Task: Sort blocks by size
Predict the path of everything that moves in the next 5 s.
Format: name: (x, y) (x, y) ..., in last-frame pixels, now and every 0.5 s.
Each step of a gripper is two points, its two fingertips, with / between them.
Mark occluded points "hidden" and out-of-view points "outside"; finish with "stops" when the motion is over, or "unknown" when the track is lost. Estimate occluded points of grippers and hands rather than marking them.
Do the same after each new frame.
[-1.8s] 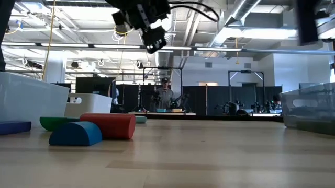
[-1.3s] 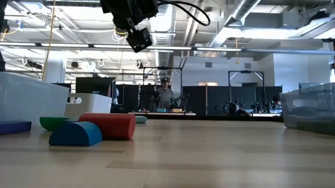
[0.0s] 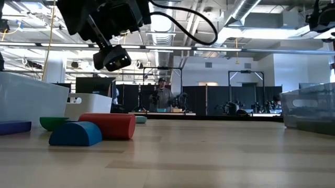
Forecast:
red cylinder block: (107, 126) (107, 126) (107, 126) (107, 126) (107, 126) (107, 126) (107, 126) (111, 127) (116, 116) (135, 72) (137, 55)
blue half-round block: (75, 134) (75, 134) (75, 134) (75, 134) (75, 134) (75, 134) (75, 134) (70, 134) stops
robot's left gripper: (96, 65)/(74, 35) (98, 63)/(74, 29) (99, 57)/(76, 20) (113, 60)/(96, 25) (115, 66)/(90, 38) (143, 67)/(134, 45) (126, 98)/(114, 89) (119, 135)/(110, 138) (118, 130)/(109, 132) (150, 70)/(143, 64) (163, 36)/(159, 29)
robot's right gripper: outside outside (332, 65)/outside (329, 60)/(333, 64) (296, 34)/(303, 48) (320, 25)/(315, 41) outside outside outside outside outside/(332, 24)

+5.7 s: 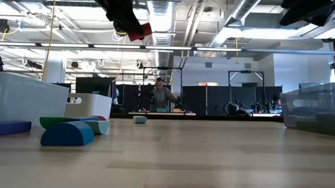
red cylinder block: (139, 32) (127, 39) (103, 41) (60, 36) (30, 53) hidden hidden hidden hidden hidden hidden
robot's left gripper: (143, 38)/(143, 35) (141, 40)/(141, 37) (105, 54)/(103, 52) (60, 44)/(60, 40) (17, 66)/(14, 64) (12, 74)/(9, 71) (21, 73)/(18, 69) (77, 63)/(83, 57) (89, 91)/(97, 87) (82, 107)/(91, 105) (83, 118)/(92, 118)
robot's right gripper: (285, 4)/(281, 23) (282, 6)/(279, 24) (284, 2)/(280, 21) (285, 2)/(281, 21) (285, 1)/(281, 21) outside/(275, 19) outside/(273, 16) outside/(267, 17) outside/(261, 8) outside/(259, 6) outside/(259, 6)

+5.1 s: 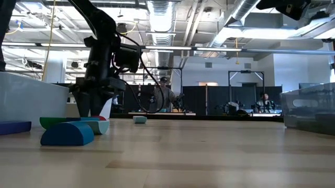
green block: hidden hidden (118, 103) (183, 24) hidden hidden hidden hidden (317, 6) (321, 20) (326, 42)
robot's left gripper: (82, 119)/(91, 120) (85, 120)/(90, 120) (103, 112)/(107, 111) (187, 32)/(190, 24) outside outside outside outside outside outside outside
robot's right gripper: outside/(259, 6) outside/(259, 7) outside/(256, 0) outside outside outside outside outside outside/(264, 6) outside outside

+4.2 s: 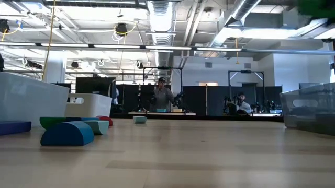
green block: (317, 6) (323, 29) (328, 51) (333, 69) hidden hidden hidden hidden hidden hidden hidden
large white bin: (31, 101) (31, 101) (31, 101) (31, 101) (31, 101) (32, 101) (37, 101) stops
robot's left gripper: outside outside outside outside outside (33, 61)/outside (37, 76)/(1, 74) (33, 54)/outside outside (9, 106)/outside (9, 123)/outside
robot's right gripper: (327, 7)/(327, 24) outside outside outside outside outside outside outside outside outside outside

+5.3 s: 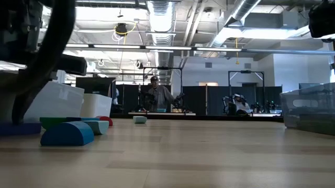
flat purple block: (19, 129) (22, 130) (26, 132) (26, 132) (26, 132) (26, 132) (26, 132) stops
robot's left gripper: (12, 126)/outside (20, 126)/outside (67, 107)/(31, 107) (57, 95)/(28, 85) (36, 106)/(12, 98) (28, 131)/(5, 129) (31, 132)/(7, 130) (31, 115)/(4, 110) (36, 118)/(2, 111) (56, 121)/(27, 118) (35, 138)/(3, 136)
robot's right gripper: outside outside outside outside (324, 72)/(327, 83) stops

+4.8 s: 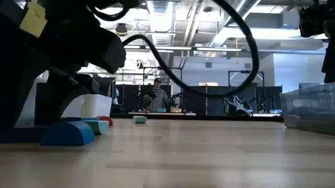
flat purple block: (27, 134) (28, 135) (54, 97) (133, 32) hidden hidden hidden hidden hidden hidden (328, 27)
robot's left gripper: (38, 136)/(3, 133) (31, 139)/(16, 138) (67, 101)/(57, 97) (152, 24)/(151, 18) outside outside outside outside outside outside outside
robot's right gripper: (324, 71)/(326, 82) (321, 71)/(324, 82) (318, 67)/(321, 80) (289, 6)/(284, 34) outside outside outside outside outside (308, 18)/(307, 30) outside

